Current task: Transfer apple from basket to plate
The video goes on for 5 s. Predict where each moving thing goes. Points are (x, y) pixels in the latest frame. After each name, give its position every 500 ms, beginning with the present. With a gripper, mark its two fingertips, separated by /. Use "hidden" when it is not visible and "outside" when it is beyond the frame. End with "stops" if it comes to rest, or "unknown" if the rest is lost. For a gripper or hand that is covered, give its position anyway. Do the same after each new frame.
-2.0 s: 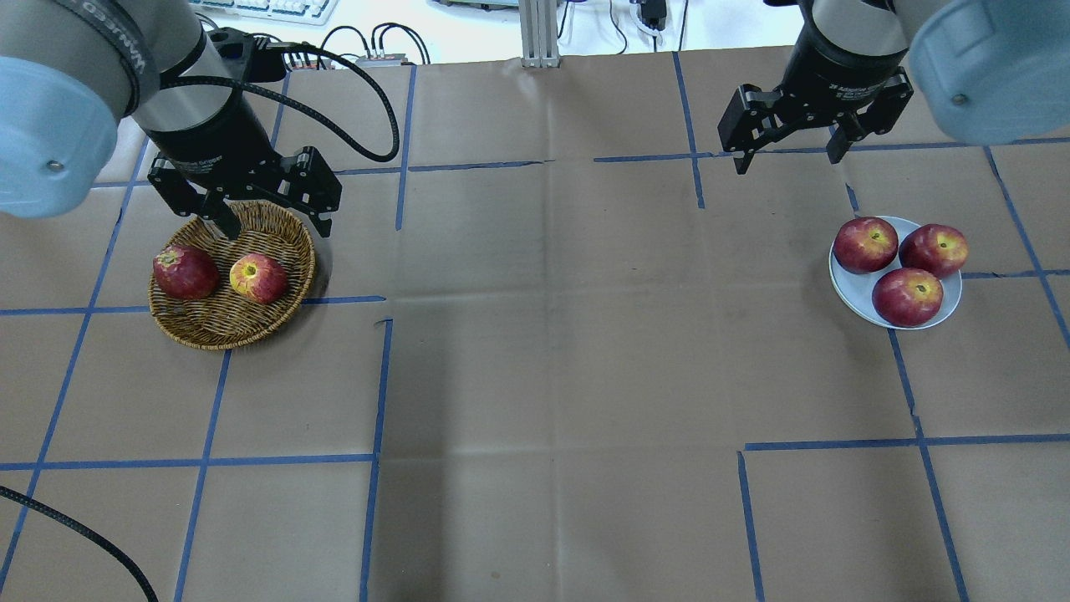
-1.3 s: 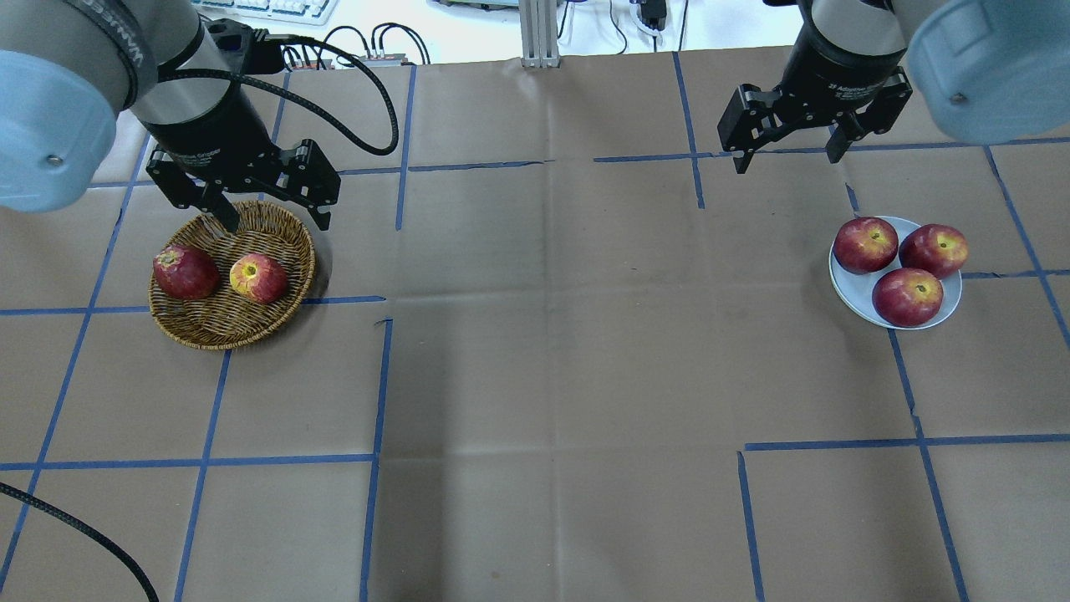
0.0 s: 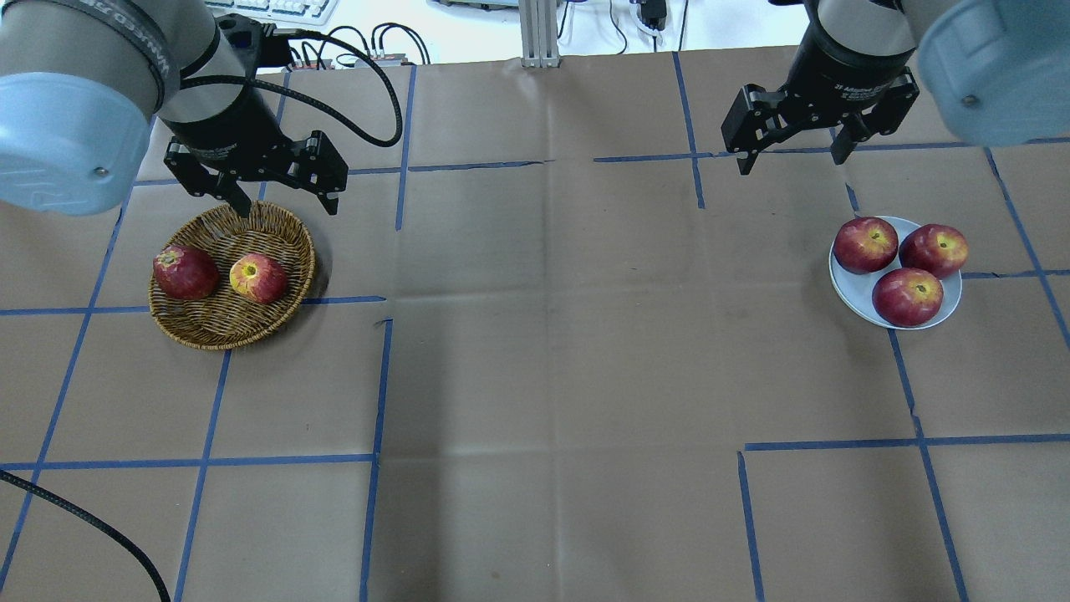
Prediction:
red-yellow apple: (257, 278) (257, 278) (257, 278) (257, 278) (257, 278) (255, 278) (245, 278) (295, 269) (396, 253) (497, 238) (519, 248)
robot's left gripper: (250, 209)/(330, 207) (228, 213)/(302, 214) (211, 220)/(277, 221) (216, 229)/(273, 234) (228, 256)/(282, 258) (238, 269)/(290, 270) (234, 274)/(278, 276) (239, 259)/(273, 258) (349, 244)/(384, 240) (478, 239)/(511, 233) (538, 240)/(571, 234)

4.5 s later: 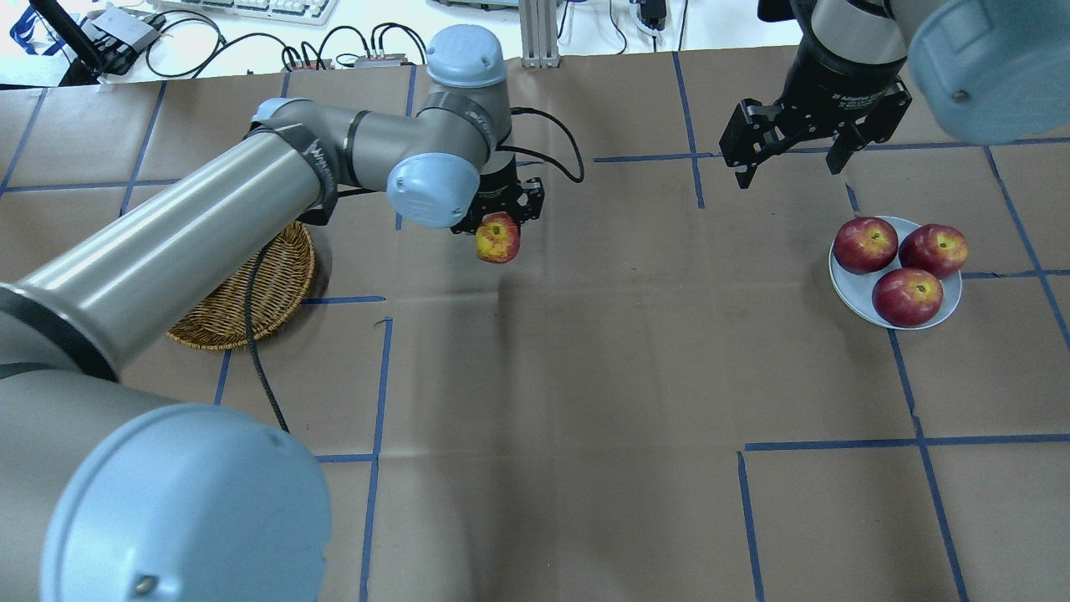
red-yellow apple: (497, 237) (519, 248) (542, 259) (552, 266) stops
robot's left gripper: (477, 239)/(510, 233) (538, 240)/(571, 234) (534, 263)/(566, 257) (533, 266)/(567, 260) (511, 261)/(567, 251) (419, 205)/(485, 197) (320, 201)/(397, 199) (258, 248)/(334, 248) (227, 253)/(308, 257) (225, 256)/(308, 258) (224, 262)/(309, 261)
robot's right gripper: (745, 179)/(828, 167) (745, 180)/(829, 167) (744, 184)/(827, 171) (743, 183)/(826, 170) (743, 183)/(827, 170) (736, 176)/(818, 166) (667, 177)/(744, 172) (567, 192)/(638, 190) (516, 226)/(579, 224) (518, 250)/(578, 248) (527, 257)/(584, 253)

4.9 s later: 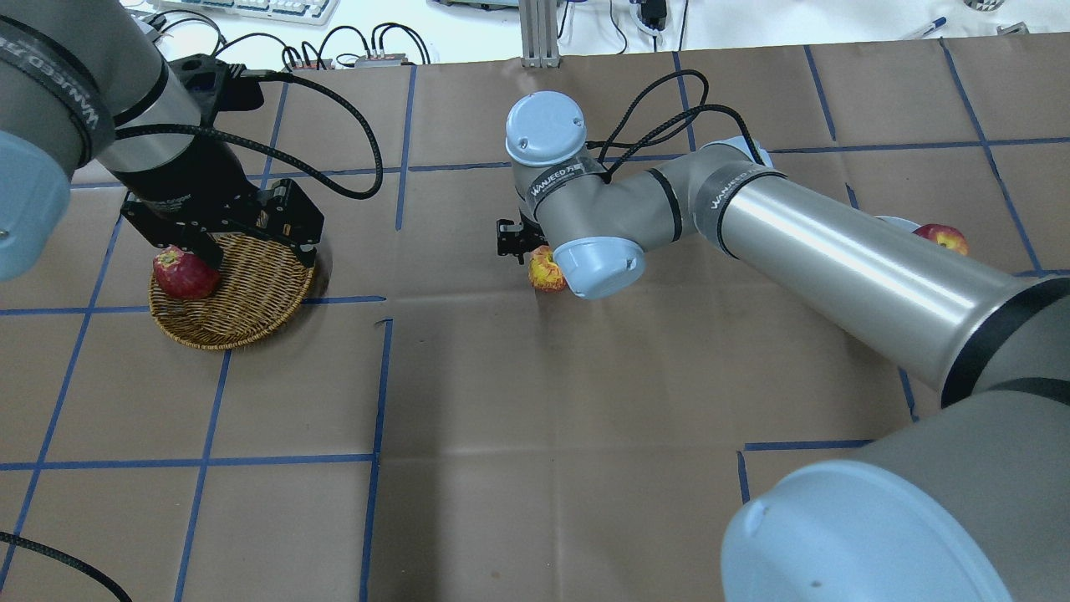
red-yellow apple: (550, 264) (552, 267) (561, 254) (617, 215) (782, 196) (855, 207) (903, 227) (924, 238) stops
robot's left gripper: (224, 261)/(309, 259) (227, 263)/(312, 262) (232, 270)/(316, 269) (244, 290)/(326, 290) stops
robot's right gripper: (527, 255)/(585, 250) (527, 267)/(583, 262) (539, 260)/(573, 258) (592, 211)/(629, 209) (753, 195)/(791, 189) (882, 219)/(916, 209) (898, 237)/(931, 225) (902, 243)/(935, 231) (899, 244)/(946, 227) (912, 208)/(974, 185) (858, 186)/(931, 164)

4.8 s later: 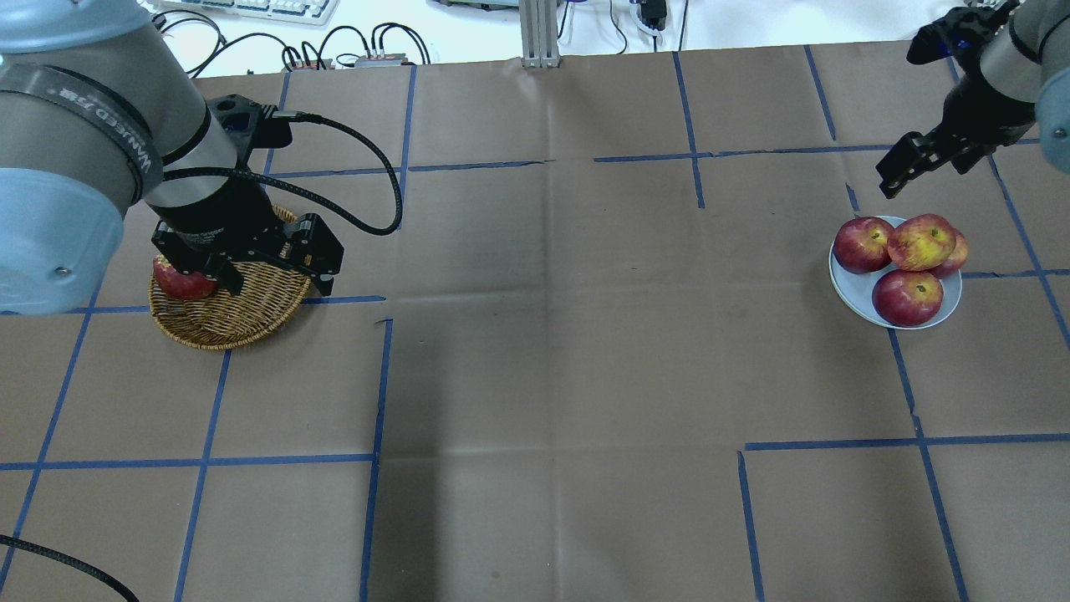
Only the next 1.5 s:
robot's right gripper: (892, 189)/(959, 167) (815, 201)/(892, 179) (768, 209)/(852, 196) (754, 198)/(839, 187)

